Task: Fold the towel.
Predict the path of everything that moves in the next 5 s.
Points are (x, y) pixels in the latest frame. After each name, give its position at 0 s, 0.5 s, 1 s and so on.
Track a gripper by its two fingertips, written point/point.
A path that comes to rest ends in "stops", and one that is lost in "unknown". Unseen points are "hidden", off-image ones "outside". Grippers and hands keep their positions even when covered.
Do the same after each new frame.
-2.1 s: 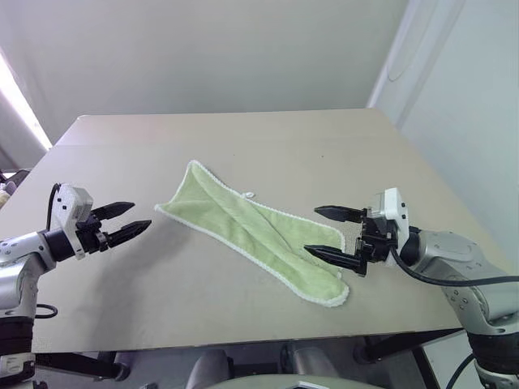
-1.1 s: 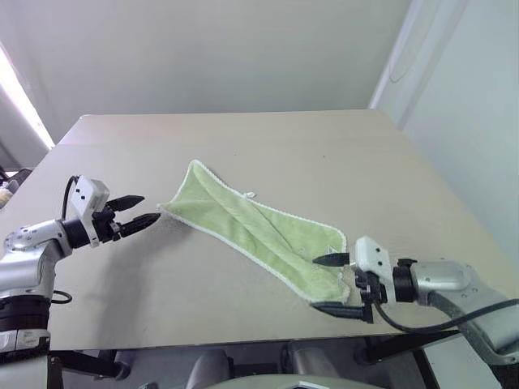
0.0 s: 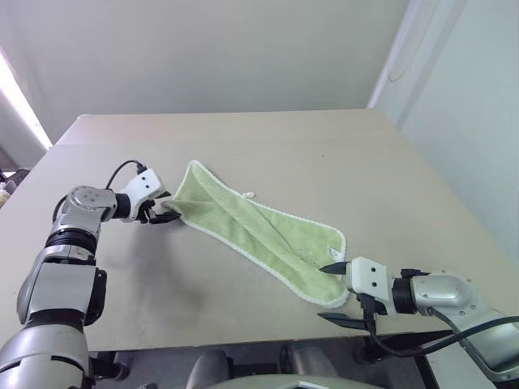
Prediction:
light green towel with white trim: (258, 233) (258, 234) (259, 234) (259, 235) (258, 232) (255, 227) (246, 214) (268, 152) (252, 184) (243, 225) (241, 240)
left gripper: (171, 194)/(181, 215) (175, 204)/(183, 218) (176, 208)/(180, 217) (176, 212)/(177, 215) (174, 213)/(175, 216) (170, 211)/(170, 213) (158, 194)/(159, 197) (164, 129)/(164, 131) (152, 177)/(152, 180) (141, 230)/(141, 232) (135, 242)/(135, 243)
right gripper: (319, 270)/(317, 314) (319, 273)/(319, 318) (319, 277)/(321, 322) (319, 280)/(323, 326) (317, 278)/(321, 299) (320, 264)/(322, 272) (336, 210)/(329, 218) (362, 126)/(358, 134) (350, 183)/(346, 191) (342, 239)/(337, 247) (346, 257)/(340, 265)

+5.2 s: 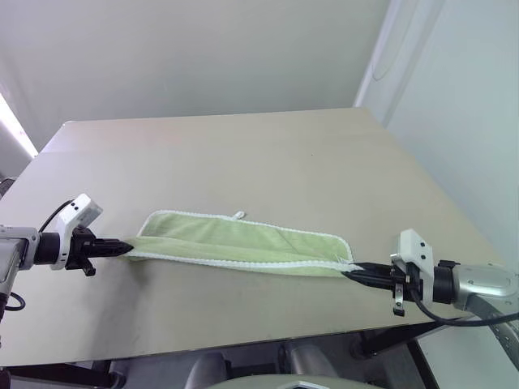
light green towel with white trim: (241, 246) (243, 245) (246, 242) (248, 239) (250, 238) (251, 237) (251, 237) (251, 237) (250, 235) stops
left gripper: (133, 246)/(133, 248) (137, 241)/(137, 243) (151, 233)/(152, 235) (162, 223)/(163, 225) (167, 215)/(168, 217) (172, 209)/(175, 211) (161, 181)/(172, 189) (177, 208)/(186, 224) (183, 216)/(191, 232) (181, 210)/(191, 225) (187, 198)/(195, 216)
right gripper: (347, 264)/(341, 272) (348, 265)/(343, 273) (344, 246)/(339, 253) (339, 234)/(335, 240) (338, 231)/(333, 237) (342, 223)/(331, 234) (354, 206)/(336, 213) (314, 226)/(300, 234) (299, 210)/(284, 217) (306, 200)/(292, 204) (332, 234)/(325, 232)

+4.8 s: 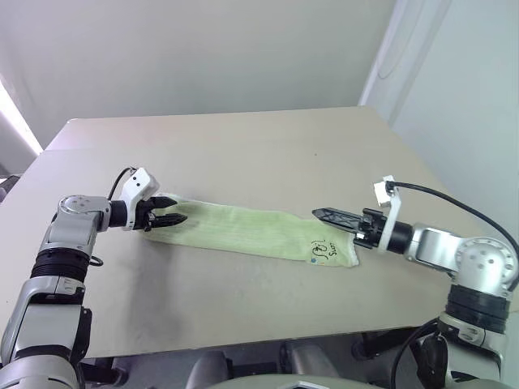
light green towel with white trim: (250, 233) (249, 233) (247, 233) (249, 233) (255, 232) (262, 232) (260, 232) (257, 233) (254, 233) (250, 233) (247, 233)
left gripper: (178, 203)/(188, 217) (200, 197)/(206, 219) (216, 211)/(220, 234) (212, 212)/(217, 234) (209, 209)/(214, 230) (205, 205)/(212, 226) (203, 203)/(210, 224) (201, 204)/(208, 224) (199, 204)/(206, 224) (186, 204)/(196, 223) (167, 216)/(177, 227)
right gripper: (320, 209)/(311, 211) (344, 261)/(338, 253) (348, 267)/(337, 251) (345, 257)/(331, 236) (343, 239)/(334, 225) (340, 221)/(336, 214) (319, 212)/(318, 210) (278, 228)/(276, 228) (258, 230)/(252, 234) (284, 205)/(261, 221) (279, 214)/(257, 234)

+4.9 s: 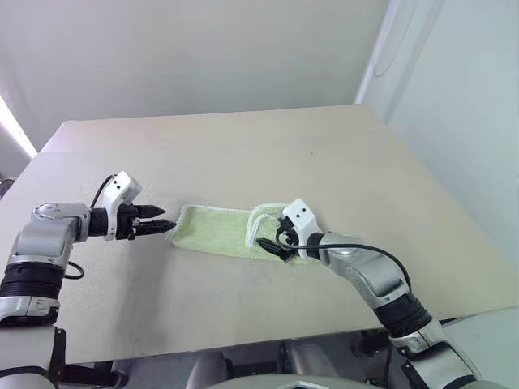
light green towel with white trim: (247, 233) (247, 233) (248, 233) (247, 232) (244, 229) (258, 232) (270, 232) (273, 236) stops
left gripper: (166, 211)/(177, 224) (171, 232)/(176, 237) (181, 233)/(184, 236) (189, 231)/(191, 233) (186, 220)/(188, 222) (223, 215)/(224, 218) (271, 225)/(272, 229) (289, 239)/(290, 250) (282, 187)/(283, 212) (259, 188)/(266, 215) (258, 209)/(264, 237)
right gripper: (278, 219)/(256, 240) (282, 195)/(258, 208) (288, 193)/(264, 204) (297, 201)/(274, 216) (316, 223)/(298, 247) (318, 226)/(300, 252) (328, 232)/(306, 257) (338, 236)/(313, 258) (333, 201)/(307, 222) (303, 209)/(280, 226) (299, 218)/(275, 238)

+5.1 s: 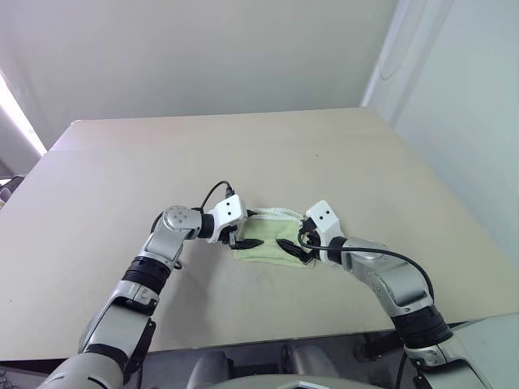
light green towel with white trim: (274, 237) (273, 237) (273, 236) (274, 235) (273, 233) (276, 230) (300, 204) (335, 187) (345, 217) stops
left gripper: (259, 214)/(264, 241) (261, 200)/(265, 229) (228, 190)/(236, 215) (227, 193)/(235, 218) (227, 193)/(234, 217) (225, 194)/(231, 219) (225, 194)/(232, 219) stops
right gripper: (299, 220)/(276, 240) (302, 203)/(282, 230) (282, 238)/(277, 276) (280, 227)/(276, 262) (276, 226)/(272, 256) (279, 238)/(277, 246) (307, 207)/(305, 214) (344, 189)/(341, 196) (344, 221)/(338, 227) (341, 210)/(327, 216) (337, 200)/(315, 205)

